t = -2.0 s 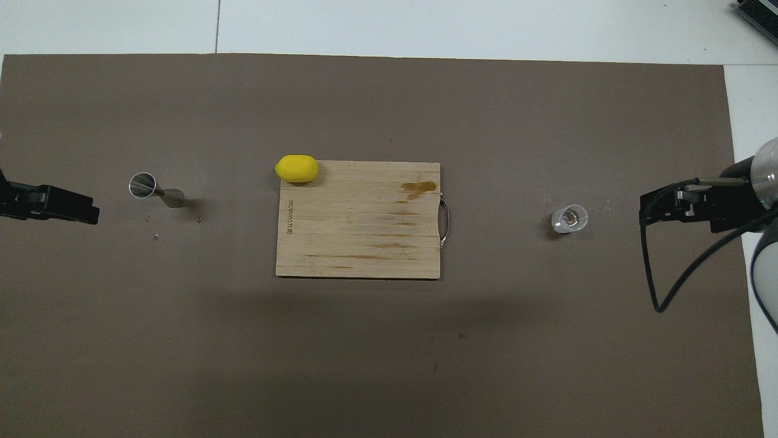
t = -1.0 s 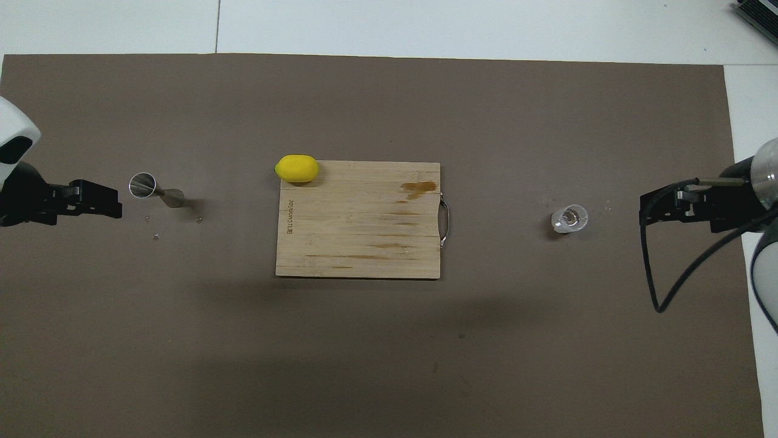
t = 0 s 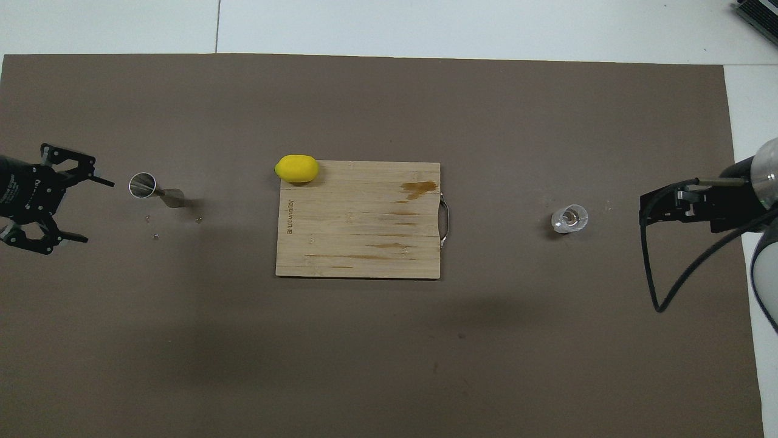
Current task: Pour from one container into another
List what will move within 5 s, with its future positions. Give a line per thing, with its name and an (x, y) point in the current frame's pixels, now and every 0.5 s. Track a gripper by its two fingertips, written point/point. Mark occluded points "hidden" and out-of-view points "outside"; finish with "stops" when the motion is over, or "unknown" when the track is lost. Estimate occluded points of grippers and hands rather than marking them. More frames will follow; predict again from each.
robot's left gripper: (103, 174)/(87, 227) (83, 161)/(99, 208) (90, 174)/(114, 216) (102, 185)/(131, 222) (116, 183)/(148, 216) (119, 179)/(154, 209) (128, 175)/(164, 203) (131, 174)/(165, 200) (128, 172)/(160, 195) (128, 170)/(157, 191) (134, 172)/(154, 186)
robot's right gripper: (711, 224)/(644, 218) (711, 224)/(644, 218) (716, 224)/(648, 218) (715, 224)/(649, 218) (694, 208)/(635, 196) (681, 202)/(627, 181) (676, 203)/(633, 170) (630, 196)/(605, 158) (629, 203)/(612, 164) (618, 213)/(608, 173) (609, 218)/(602, 175)

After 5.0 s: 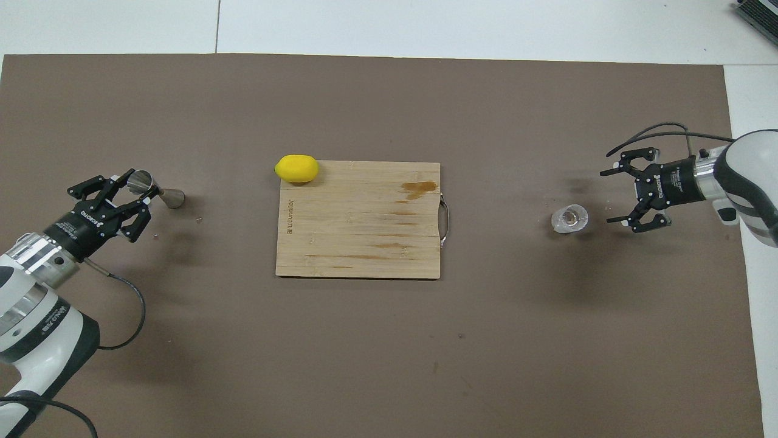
metal jigger: (156, 189) (153, 182) (195, 161) (263, 168) (308, 174) (344, 179) (378, 179) (397, 180) (411, 188) (414, 192) (411, 196)
robot's left gripper: (134, 172)/(154, 186) (132, 161)/(153, 176) (176, 142)/(197, 161) (262, 150)/(280, 173) (295, 155)/(314, 177) (331, 170)/(350, 191) (373, 160)/(391, 179) (398, 163)/(414, 183) (410, 172)/(426, 192) stops
robot's right gripper: (609, 218)/(602, 175) (601, 224)/(594, 183) (599, 228)/(591, 187) (598, 233)/(589, 192) (593, 235)/(583, 194) (587, 236)/(580, 195) (582, 240)/(575, 199) (577, 244)/(568, 204) stops

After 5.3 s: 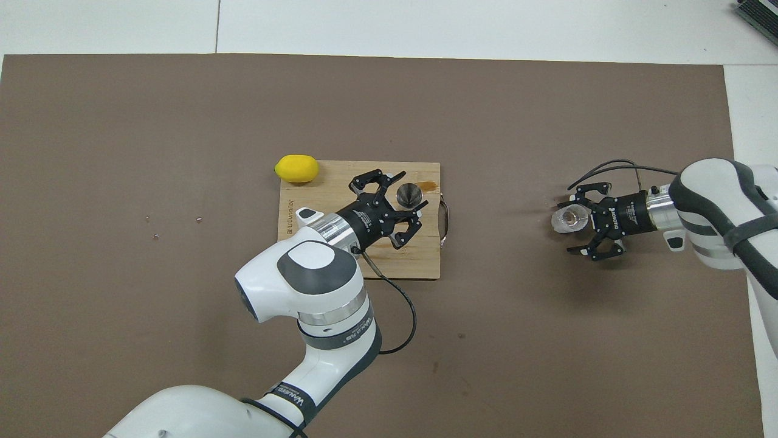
small clear glass: (569, 219) (569, 219) (569, 219) (560, 212) (535, 193) (503, 175) (462, 173) (440, 186) (433, 195) stops
robot's left gripper: (404, 172)/(424, 198) (398, 168)/(425, 202) (388, 158)/(421, 196) (356, 125)/(388, 168) (331, 104)/(347, 157) (314, 129)/(302, 178) (271, 141)/(234, 164) (183, 177)/(135, 174) (107, 217)/(52, 202) (109, 207)/(44, 198) (85, 213)/(18, 207)
robot's right gripper: (570, 246)/(561, 206) (566, 246)/(557, 207) (567, 235)/(562, 208) (566, 230)/(562, 208) (560, 217)/(558, 194) (506, 191)/(505, 167) (464, 190)/(463, 165) (447, 201)/(443, 176) (445, 207)/(438, 183) (446, 207)/(438, 183) (452, 203)/(443, 179)

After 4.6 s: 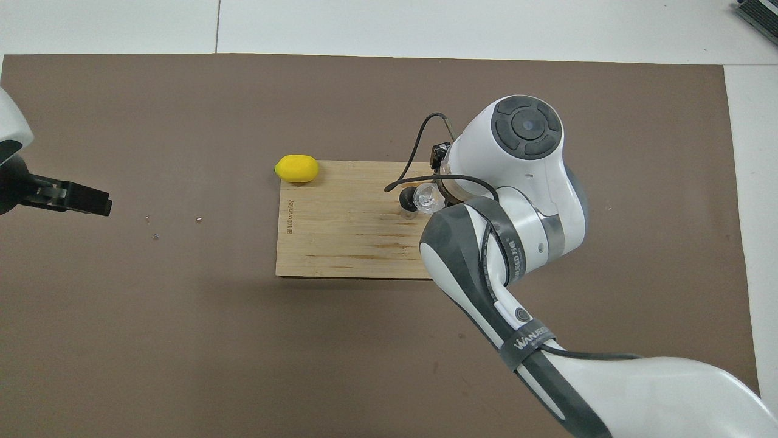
small clear glass: (429, 197) (431, 195) (432, 193) (432, 192) (432, 188) (434, 180) (450, 174) (478, 174) (508, 182) (541, 203) (566, 219)
robot's left gripper: (101, 207)/(36, 199) (78, 219)/(10, 213) (83, 226)/(13, 226) (83, 226)/(14, 227) (81, 226)/(12, 227) (81, 219)/(11, 220) stops
robot's right gripper: (447, 207)/(438, 183) (451, 201)/(442, 177) (452, 197)/(443, 173) (453, 196)/(443, 172) (451, 191)/(442, 166) (449, 191)/(441, 166) (453, 185)/(448, 159) (482, 183)/(476, 158) (531, 202)/(525, 179) (564, 222)/(558, 200) (565, 229)/(560, 208)

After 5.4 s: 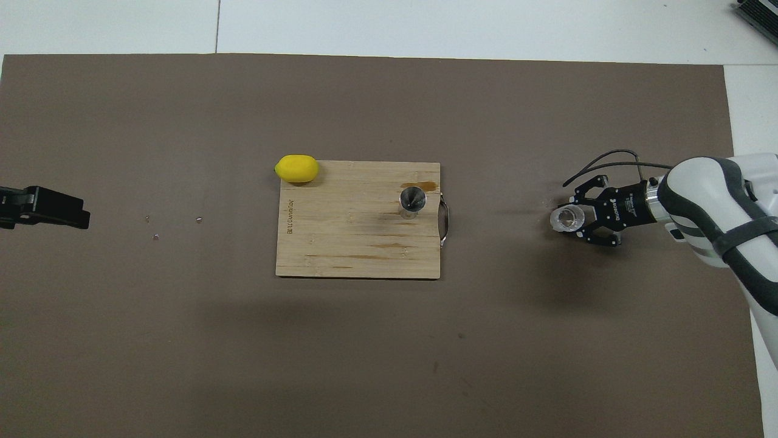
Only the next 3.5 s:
robot's right gripper: (568, 232)/(561, 204) (592, 231)/(582, 190) (618, 235)/(595, 197) (604, 236)/(565, 213) (620, 228)/(572, 209) (697, 207)/(636, 189) (727, 213)/(660, 195) (718, 212)/(652, 197)

